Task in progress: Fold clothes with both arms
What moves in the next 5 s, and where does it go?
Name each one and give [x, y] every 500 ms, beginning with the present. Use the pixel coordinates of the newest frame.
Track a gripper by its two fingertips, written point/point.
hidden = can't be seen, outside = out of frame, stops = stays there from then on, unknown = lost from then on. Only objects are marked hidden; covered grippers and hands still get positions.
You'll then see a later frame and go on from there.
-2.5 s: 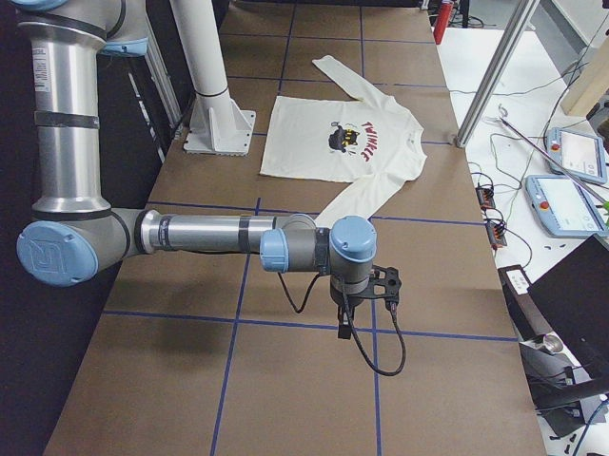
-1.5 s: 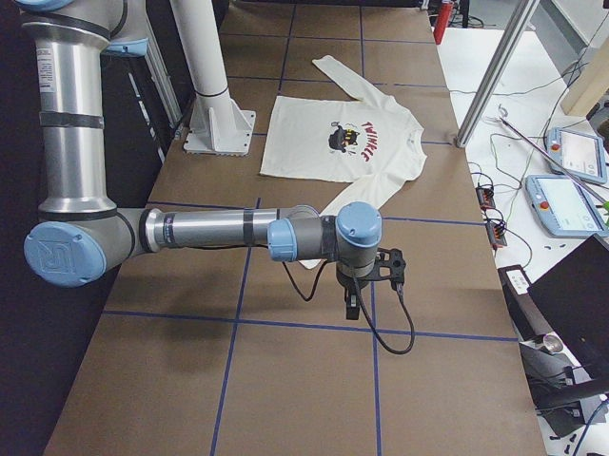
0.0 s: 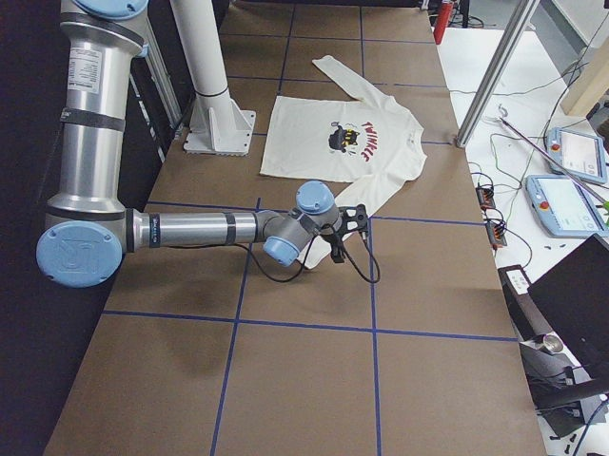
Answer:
robot's right gripper: [340, 233]/[342, 258] [321, 248]/[321, 263] [314, 255]/[314, 269] [313, 259]/[313, 269] [313, 264]/[313, 264] [313, 257]/[313, 272] [312, 260]/[312, 274] [314, 264]/[314, 264] [324, 238]/[324, 239] [365, 186]/[365, 186] [395, 113]/[395, 113]

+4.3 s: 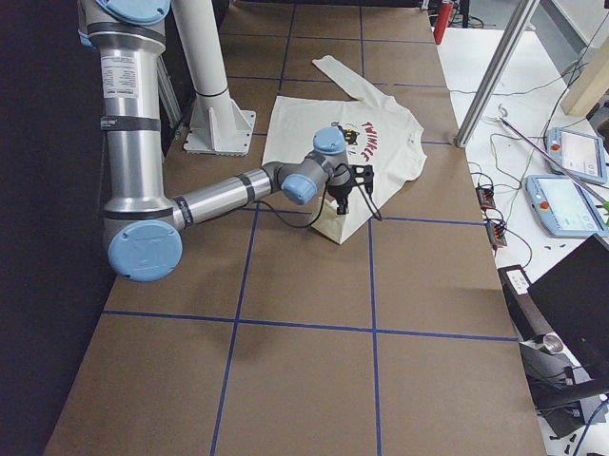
robot's left gripper: outside outside outside outside outside outside outside outside [374, 17]/[363, 24] [349, 37]/[337, 44] [332, 52]/[320, 59]
robot's right gripper: [345, 213]/[345, 213] [384, 146]/[384, 146] [402, 87]/[402, 87] [387, 85]/[387, 85] [378, 88]/[378, 88] [378, 79]/[377, 82] [382, 67]/[379, 79] [398, 74]/[397, 89] [417, 124]/[424, 143] [410, 177]/[421, 200] [397, 190]/[407, 214]

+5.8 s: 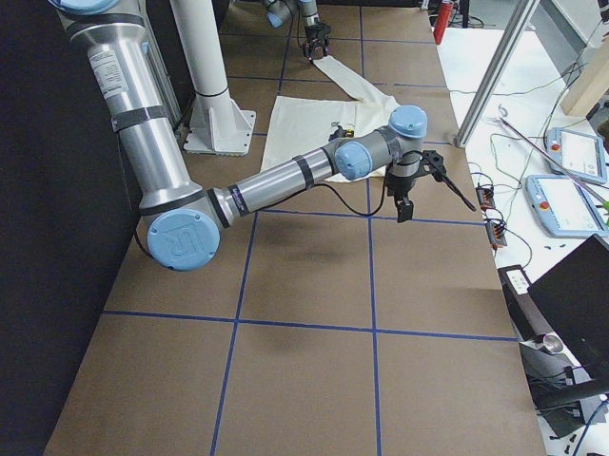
robot's left gripper: [325, 58]/[312, 65] [321, 63]/[319, 64] [330, 60]/[330, 61] [366, 59]/[366, 59] [392, 55]/[392, 55] [389, 84]/[389, 84] [377, 119]/[376, 119] [373, 128]/[371, 131] [374, 122]/[366, 132] [392, 94]/[383, 103] [409, 61]/[398, 71]
robot's right gripper: [391, 197]/[401, 221] [391, 196]/[400, 220] [390, 195]/[399, 220] [389, 196]/[398, 221] [389, 196]/[398, 220] [389, 196]/[398, 220] [389, 197]/[398, 221] [389, 197]/[398, 221] [391, 192]/[401, 216] [395, 164]/[403, 187] [394, 133]/[400, 150]

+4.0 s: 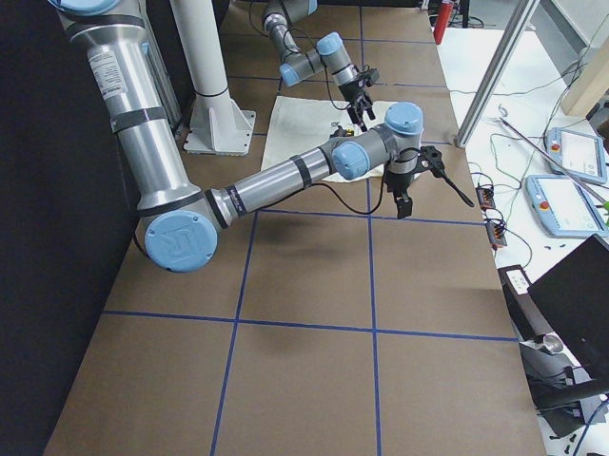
robot's left gripper: [374, 122]/[366, 132] [392, 94]/[382, 104] [409, 61]/[398, 72] [415, 31]/[404, 42] [413, 28]/[401, 38] stops
robot's right gripper: [391, 192]/[401, 217] [395, 165]/[403, 188] [394, 133]/[400, 151] [378, 126]/[382, 139] [364, 138]/[372, 144] [360, 148]/[368, 151] [360, 151]/[367, 153] [367, 153]/[369, 153] [375, 157]/[375, 157] [380, 167]/[380, 167] [375, 159]/[380, 165]

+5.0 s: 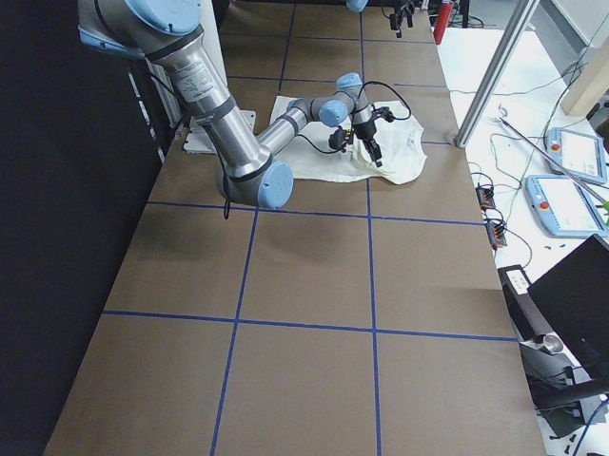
robot's left gripper: [410, 30]/[399, 40] [394, 37]/[385, 46] [357, 48]/[352, 54] [322, 71]/[320, 76] [294, 87]/[293, 93] [288, 93]/[287, 98] [285, 94]/[285, 100] [284, 95]/[283, 101] [283, 96]/[282, 102] [281, 98]/[280, 102] [279, 100]/[278, 102]
robot's right gripper: [375, 162]/[380, 167] [369, 137]/[372, 153] [341, 130]/[337, 150] [305, 136]/[297, 155] [295, 139]/[287, 158] stops

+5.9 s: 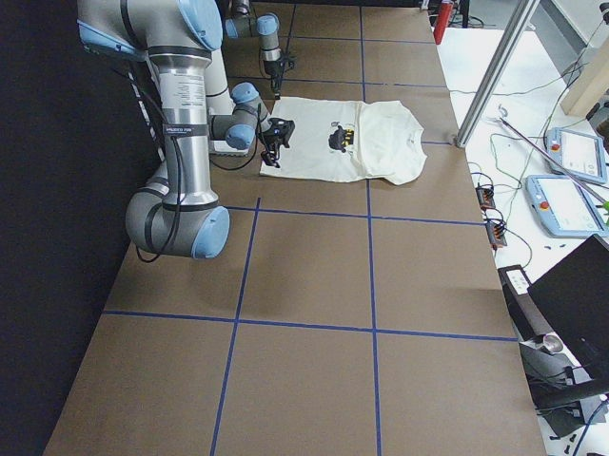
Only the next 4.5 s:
cream long-sleeve printed shirt: [344, 140] [344, 140] [344, 140] [344, 140] [344, 140] [346, 138] [348, 136] [348, 134] [334, 135] [321, 136]
robot's left gripper: [278, 100]/[278, 101] [278, 101]/[278, 101] [278, 100]/[278, 101] [278, 100]/[278, 100] [278, 100]/[278, 100] [278, 100]/[278, 100] [278, 95]/[277, 95] [290, 72]/[290, 72] [275, 49]/[275, 49] [283, 52]/[283, 53]
robot's right gripper: [288, 149]/[279, 167] [271, 164]/[263, 180] [267, 169]/[262, 180] [265, 171]/[262, 178] [264, 171]/[261, 178] [264, 173]/[264, 174] [270, 158]/[270, 159] [273, 136]/[273, 136] [244, 119]/[244, 120] [263, 121]/[263, 121]

